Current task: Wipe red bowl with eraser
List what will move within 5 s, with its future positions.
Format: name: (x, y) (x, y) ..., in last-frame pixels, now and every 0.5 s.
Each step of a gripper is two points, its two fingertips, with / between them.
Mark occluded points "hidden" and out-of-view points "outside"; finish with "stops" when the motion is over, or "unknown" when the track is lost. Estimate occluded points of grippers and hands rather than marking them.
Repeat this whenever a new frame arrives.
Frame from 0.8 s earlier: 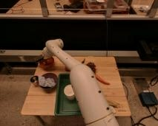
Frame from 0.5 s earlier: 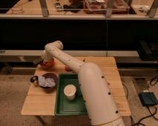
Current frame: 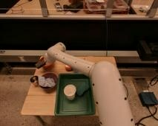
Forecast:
dark gray eraser: (41, 64) (44, 66) (49, 64) (50, 60) (48, 57) (45, 56) (40, 58) (40, 62) (42, 65) (47, 64) (50, 62)
robot's right gripper: (47, 61)/(46, 60) (50, 63)/(49, 62) (55, 61)/(54, 60) (56, 57)/(56, 56) (55, 55)/(55, 55) (52, 54)/(51, 53) (46, 56)/(45, 55) (44, 59)/(44, 59) (48, 62)/(47, 61) (53, 62)/(53, 61) (56, 59)/(56, 58)

